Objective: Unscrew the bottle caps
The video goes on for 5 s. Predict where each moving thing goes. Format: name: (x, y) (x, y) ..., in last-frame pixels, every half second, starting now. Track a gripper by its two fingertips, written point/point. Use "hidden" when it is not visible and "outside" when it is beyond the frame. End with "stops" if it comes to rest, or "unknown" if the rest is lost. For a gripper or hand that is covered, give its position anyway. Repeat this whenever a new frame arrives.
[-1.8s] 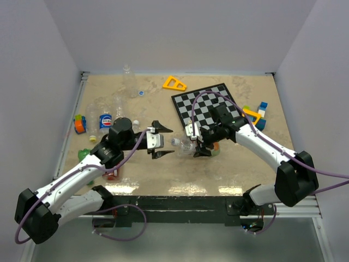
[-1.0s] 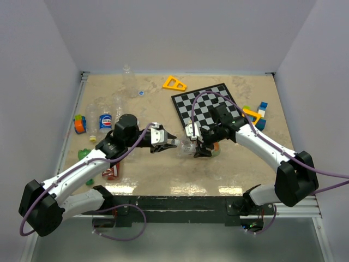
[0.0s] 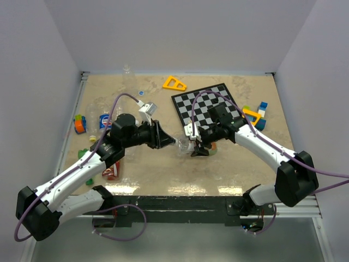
robot's left gripper: (171, 138)/(174, 139) (158, 126)/(171, 135) (152, 119)/(164, 139) (166, 126)/(170, 149) (173, 134)/(174, 149) (175, 140)/(175, 147) (173, 139)/(176, 143) (171, 140)/(175, 140) stops

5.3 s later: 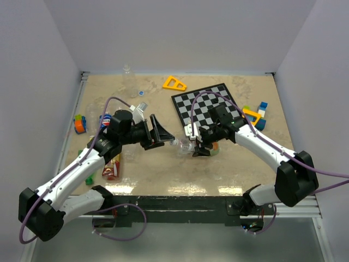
white bottle cap: (173, 142) (173, 142) (173, 142) (173, 142) (173, 143) (174, 143) (172, 141) (166, 137) hidden hidden hidden
robot's left gripper: (164, 143)/(174, 137) (146, 133)/(161, 137) (157, 132)/(163, 154) (170, 136)/(171, 154) (174, 138)/(174, 149) (174, 141)/(175, 145) (170, 142)/(173, 141) (163, 137)/(166, 135) (152, 124)/(157, 124) (151, 105)/(155, 106) (153, 99)/(157, 100)

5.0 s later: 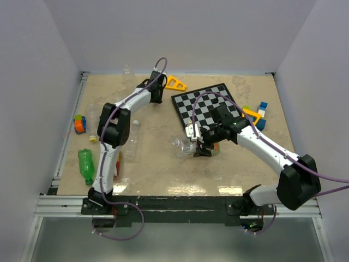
robot's left gripper: (153, 99)/(157, 100) (153, 94)/(162, 96) (139, 93)/(157, 100) (147, 122)/(159, 131) (157, 132)/(166, 142) (165, 132)/(175, 143) (172, 136)/(182, 142) (175, 140)/(186, 140) (177, 138)/(186, 135) stops

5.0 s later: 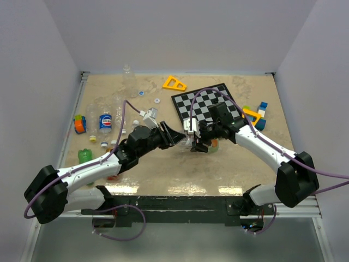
large clear bottle with label: (197, 144) (197, 143) (196, 143) (180, 129) (164, 115) (151, 103) (144, 96) stops
robot's left gripper: (179, 137)/(184, 135) (178, 136)/(184, 135) (177, 136)/(183, 135) (169, 136)/(176, 136) (155, 118)/(164, 118) (139, 95)/(148, 96) (139, 84)/(147, 85) (139, 85)/(147, 86) (134, 82)/(151, 84) (127, 71)/(147, 73) (110, 90)/(132, 94)
robot's right gripper: (191, 149)/(190, 136) (191, 149)/(190, 135) (191, 150)/(190, 133) (191, 151)/(189, 133) (193, 149)/(192, 130) (193, 149)/(191, 130) (193, 149)/(191, 130) (193, 149)/(191, 130) (193, 149)/(191, 130) (193, 149)/(191, 130) (198, 143)/(199, 124)

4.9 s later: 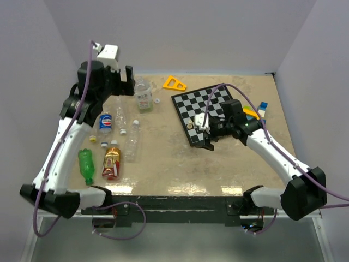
slim clear bottle with white cap: (132, 141) (132, 141) (132, 141) (132, 141) (133, 140) (140, 138) (156, 136) (172, 134) (180, 133) (184, 134) (184, 132)
robot's left gripper: (112, 78)/(134, 82) (114, 116)/(134, 121) (130, 134)/(148, 138) (126, 143)/(144, 144) (130, 149)/(141, 148) (139, 149)/(147, 149) (153, 150)/(160, 151) (171, 147)/(176, 151) (179, 146)/(184, 151) (183, 147)/(188, 152) (183, 144)/(188, 148)
robot's right gripper: (196, 146)/(196, 126) (201, 134)/(206, 114) (204, 135)/(211, 116) (205, 134)/(212, 114) (205, 134)/(212, 114) (205, 134)/(212, 114) (203, 138)/(209, 117) (202, 141)/(206, 120) (201, 144)/(204, 123) (200, 146)/(201, 125) (199, 138)/(198, 116)

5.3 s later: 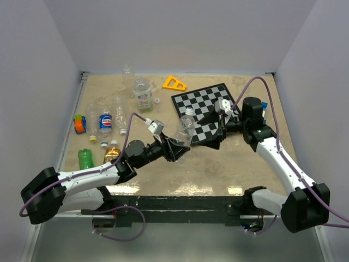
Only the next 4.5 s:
slim clear bottle with white cap: (184, 130) (188, 128) (183, 131) (172, 148) stops
robot's left gripper: (184, 143)/(189, 147) (189, 140)/(194, 144) (172, 136)/(178, 145) (160, 148)/(163, 158) stops
robot's right gripper: (197, 142)/(197, 123) (196, 137)/(197, 122) (198, 135)/(199, 115) (201, 142)/(201, 121) (205, 142)/(205, 121) (203, 143)/(204, 122) (202, 145)/(202, 124) (193, 148)/(191, 129) (194, 146)/(192, 133) (192, 147)/(190, 136)

